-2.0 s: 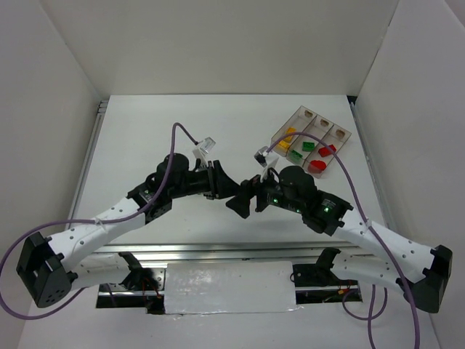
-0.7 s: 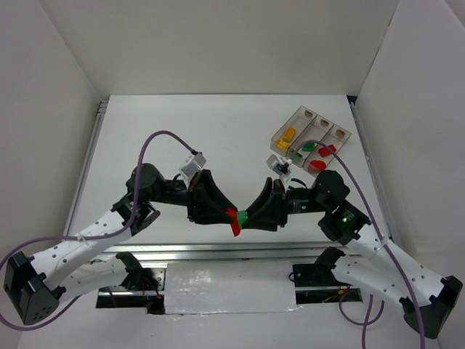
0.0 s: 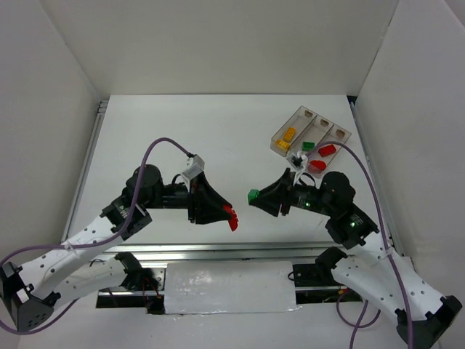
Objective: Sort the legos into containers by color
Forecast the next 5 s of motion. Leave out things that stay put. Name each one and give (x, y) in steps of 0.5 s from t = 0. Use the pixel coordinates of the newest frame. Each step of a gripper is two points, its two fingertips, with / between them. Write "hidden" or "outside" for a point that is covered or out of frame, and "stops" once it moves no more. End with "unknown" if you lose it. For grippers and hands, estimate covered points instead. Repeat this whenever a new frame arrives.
red arched lego: (230, 217) (205, 212) (196, 213) (207, 210) (219, 217) (219, 216) (216, 207) (296, 153) (324, 150) (326, 156) (327, 156)
small green square lego: (254, 196) hidden (303, 141) hidden (299, 145) stops
robot's left gripper: (230, 206)/(231, 215) (200, 198)/(207, 204) (192, 202)/(200, 207) (204, 198)/(210, 204) (218, 206)/(218, 215) (220, 205)/(219, 215) (211, 177)/(223, 191) (159, 178)/(185, 177) (154, 190)/(180, 189) (155, 194)/(182, 190) (136, 200)/(161, 187)
robot's right gripper: (250, 198)/(253, 193) (293, 147)/(301, 151) (298, 137)/(314, 144) (268, 143)/(286, 150) (239, 222)/(231, 201) (222, 222)/(218, 212) (216, 213)/(215, 207) (295, 143)/(301, 147) (326, 145)/(333, 150) (315, 138)/(334, 150) (192, 173)/(212, 164)

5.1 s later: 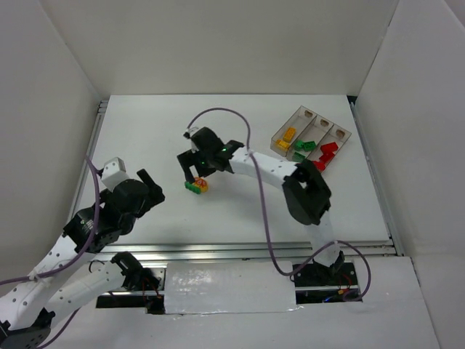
long flat green lego: (193, 188) (194, 189) (198, 208) hidden hidden (218, 209) (217, 220) (214, 223) (207, 223) (202, 219) (202, 217)
rounded yellow lego with orange print: (199, 184) (201, 186) (209, 208) (223, 208) (226, 205) (227, 207) (227, 223) (237, 213) (266, 168) (287, 128) hidden
robot's left gripper: (135, 200)/(159, 187) (136, 203)/(161, 192) (169, 194)/(191, 187) (201, 198)/(217, 193) (211, 194)/(217, 192) (216, 198)/(220, 201) (220, 211)/(219, 219) (219, 212)/(218, 221) (209, 209)/(211, 217) (200, 208)/(205, 215) (200, 206)/(205, 212)
robot's right gripper: (188, 179)/(207, 169) (192, 189)/(202, 181) (199, 211)/(209, 201) (208, 203)/(220, 194) (210, 200)/(223, 192) (218, 219)/(232, 202) (223, 228)/(232, 209) (225, 230)/(226, 222) (262, 159)/(270, 160) (289, 119)/(296, 123) (288, 114)/(307, 124)

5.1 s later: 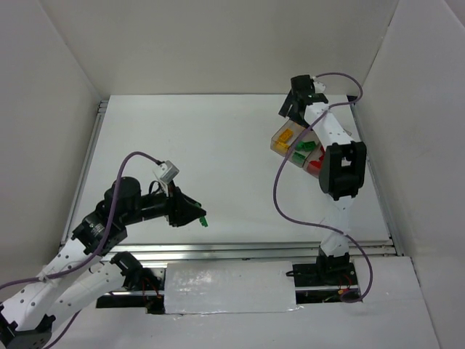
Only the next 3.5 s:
long flat green lego: (202, 217) (215, 205) (220, 204) (218, 187) hidden hidden (311, 136) (311, 136)
robot's left gripper: (201, 205)/(206, 211) (214, 195)/(217, 201) (220, 194)/(221, 201) (213, 180)/(223, 190) (162, 177)/(186, 174) (150, 187)/(176, 187) (145, 186)/(172, 184) (124, 157)/(153, 149)
robot's right gripper: (286, 117)/(305, 127) (225, 202)/(228, 192) (223, 221)/(218, 207) (215, 203)/(216, 198) (283, 143)/(290, 147) (307, 131)/(314, 135) (303, 124)/(323, 136) (316, 140)/(342, 148)

